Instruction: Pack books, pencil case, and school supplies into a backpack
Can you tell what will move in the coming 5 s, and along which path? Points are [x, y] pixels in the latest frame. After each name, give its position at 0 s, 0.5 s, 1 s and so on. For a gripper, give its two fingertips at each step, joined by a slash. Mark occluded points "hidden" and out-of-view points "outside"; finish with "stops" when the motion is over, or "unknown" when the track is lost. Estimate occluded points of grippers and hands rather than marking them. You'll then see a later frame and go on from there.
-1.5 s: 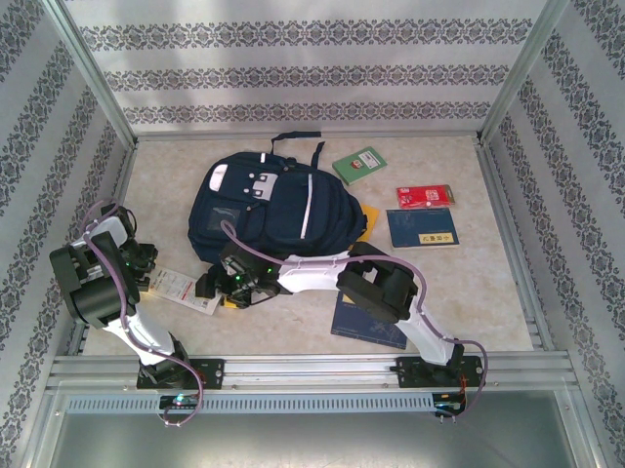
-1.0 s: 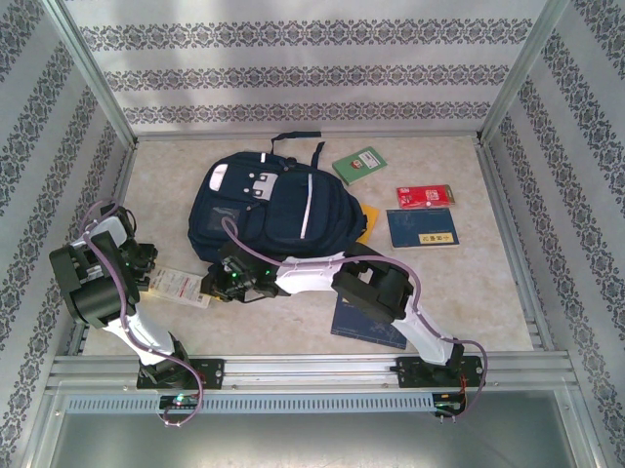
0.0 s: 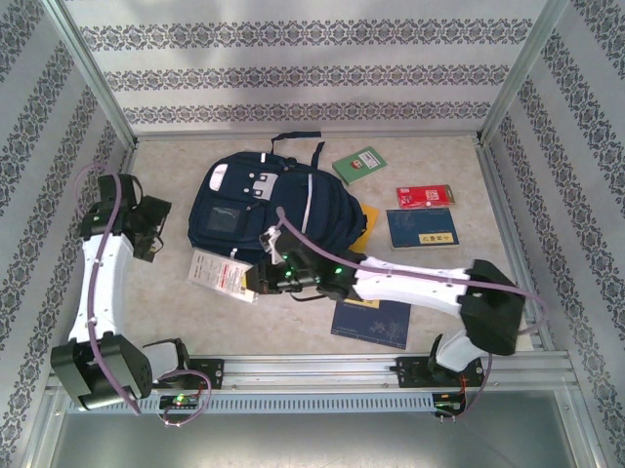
white pencil case with red print: [224, 276] [246, 244] [268, 212] [276, 201] [275, 205] [275, 207] [301, 201] [368, 202] [410, 206] [415, 208] [407, 210]
robot's left gripper: [158, 243]/[169, 210] [193, 219]/[211, 195] [239, 207]/[244, 193] [257, 195]/[259, 189] [265, 194]/[265, 192] [265, 197]/[265, 196] [262, 205]/[266, 197] [281, 196]/[297, 190] [312, 196]/[328, 192] [315, 201]/[329, 198] [323, 208]/[324, 208]
robot's right gripper: [249, 267]/[251, 267] [304, 223]/[306, 224] [317, 206]/[318, 207] [312, 207]/[312, 208] [309, 208]/[314, 214] [308, 205]/[311, 209] [315, 203]/[316, 204] [400, 203]/[402, 204] [442, 221]/[444, 223] [436, 215]/[439, 217] [429, 207]/[431, 208]

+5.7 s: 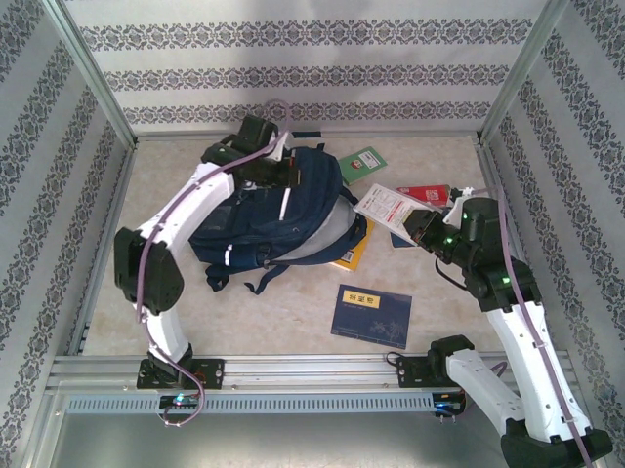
navy backpack: [277, 213] [279, 217] [280, 221] [283, 224] [268, 220] [246, 218] [222, 231] [220, 249] stops
white pencil case with red print: [395, 214] [356, 220] [332, 223] hidden hidden hidden hidden hidden hidden hidden hidden
flat red stationery pack: [425, 196] [425, 196] [425, 196] [425, 196] [425, 196] [425, 196] [425, 196] [425, 196] [425, 196] [411, 196] [377, 197]
robot's left gripper: [300, 179]/[300, 179] [288, 177]/[288, 177] [283, 174]/[283, 174] [287, 175]/[288, 175] [272, 171]/[273, 170] [227, 169]/[228, 169] [220, 188]/[221, 188] [249, 215]/[249, 215] [257, 218]/[275, 221] [252, 185]/[274, 187] [294, 172]/[311, 172]
robot's right gripper: [419, 211]/[423, 214] [385, 217]/[387, 219] [350, 211]/[352, 213] [302, 210]/[306, 212] [288, 200]/[309, 210] [333, 172]/[357, 182] [375, 173]/[406, 183] [411, 161]/[440, 173] [413, 177]/[441, 187] [400, 181]/[425, 193] [360, 178]/[380, 195]

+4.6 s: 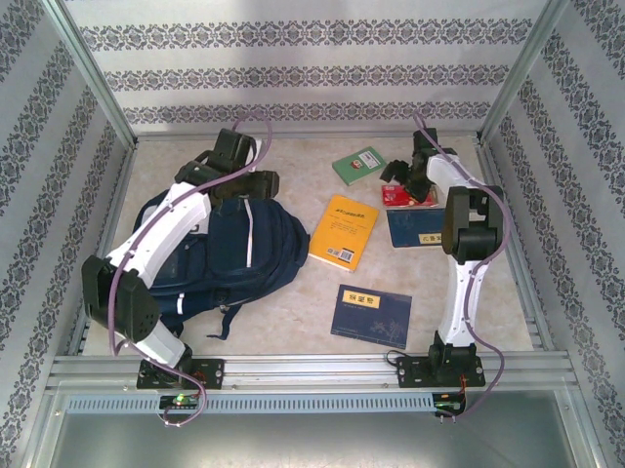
flat red stationery pack: [409, 196] [373, 197] [370, 197] [369, 197] [367, 197] [368, 193] [370, 187] [372, 181] [354, 180] [345, 198] [344, 211]
robot's left gripper: [255, 181]/[277, 183] [299, 173]/[315, 172] [326, 183]/[339, 181] [334, 187]/[346, 185] [338, 193]/[349, 190] [340, 194]/[349, 192] [340, 194]/[350, 192] [321, 152]/[337, 148] [251, 192]/[271, 186] [241, 223]/[259, 217] [256, 230]/[267, 226]
robot's right gripper: [396, 180]/[420, 193] [363, 177]/[383, 193] [407, 178]/[424, 194] [401, 186]/[418, 201] [395, 186]/[410, 199] [383, 181]/[396, 194] [379, 189]/[382, 193] [388, 178]/[390, 180] [367, 167]/[369, 168] [356, 200]/[358, 201] [357, 203]/[360, 204]

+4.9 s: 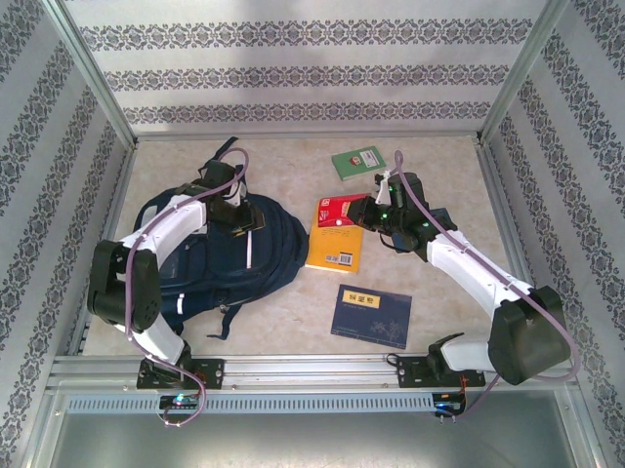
navy backpack: [217, 250] [218, 249] [229, 244] [243, 238] [251, 237] [256, 239] [253, 237] [236, 237] [217, 240] [210, 246] [207, 246]
flat red stationery pack: [344, 211] [345, 212] [345, 212] [326, 220] hidden hidden hidden hidden hidden hidden hidden
yellow book: [336, 236] [336, 236] [343, 236] [351, 236] stops
robot's left gripper: [252, 229]/[265, 224] [263, 231]/[264, 231] [258, 208]/[258, 208] [245, 196]/[245, 196] [246, 196]/[246, 196] [247, 199]/[247, 199] [241, 196]/[241, 196] [226, 194]/[227, 194] [218, 187]/[221, 187] [227, 178]/[246, 174] [249, 186]/[267, 182]
robot's right gripper: [357, 203]/[360, 204] [357, 205]/[359, 206] [361, 204]/[364, 205] [340, 210]/[342, 211] [306, 218]/[308, 219] [248, 219]/[257, 225] [261, 212]/[283, 220] [282, 209]/[304, 213] [334, 194]/[359, 200] [359, 147]/[375, 155] [349, 145]/[361, 154]

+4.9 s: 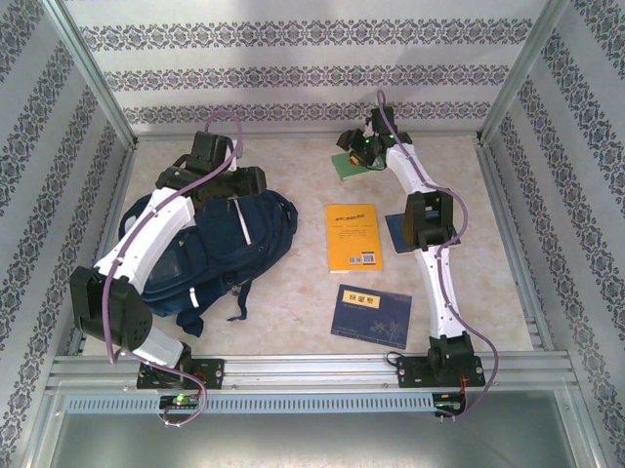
small green notebook: [358, 163] [357, 179] [355, 189] [355, 190] [355, 190] [354, 192] [351, 197] [349, 199] [346, 195] [345, 193] [336, 183]
robot's left gripper: [248, 185]/[266, 181] [251, 187]/[269, 183] [291, 187]/[309, 183] [321, 202]/[337, 194] [334, 195]/[349, 187] [332, 195]/[348, 187] [325, 202]/[341, 195] [325, 195]/[340, 190] [323, 197]/[336, 192] [323, 196]/[335, 191] [299, 184]/[317, 176]
robot's right gripper: [349, 142]/[361, 151] [353, 156]/[367, 166] [343, 171]/[359, 181] [366, 139]/[385, 151] [365, 158]/[383, 169] [367, 175]/[384, 184] [370, 191]/[386, 199] [368, 191]/[380, 199] [366, 182]/[373, 187] [368, 186]/[369, 187] [362, 173]/[363, 174]

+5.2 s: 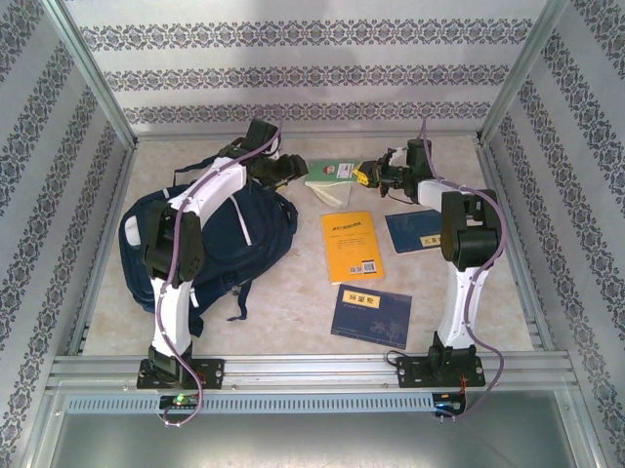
small green notebook: [332, 178] [334, 173] [332, 174] [327, 175] [320, 177] [318, 176] [307, 161] [294, 157] [283, 165] [279, 169] [301, 172]
robot's left gripper: [291, 182]/[307, 172] [295, 186]/[310, 173] [299, 187]/[308, 175] [289, 173]/[301, 159] [297, 181]/[307, 167] [308, 166]/[311, 159] [297, 148]/[299, 143] [278, 152]/[280, 148] [267, 158]/[269, 155] [267, 160]/[269, 157] [260, 173]/[267, 164]
robot's right gripper: [359, 166]/[359, 167] [358, 159]/[358, 160] [357, 160]/[357, 161] [354, 165]/[354, 166] [347, 165]/[347, 166] [341, 164]/[341, 165] [342, 156]/[342, 176] [307, 156]/[309, 177] [294, 152]/[288, 167] [293, 156]/[290, 161] [304, 160]/[303, 163]

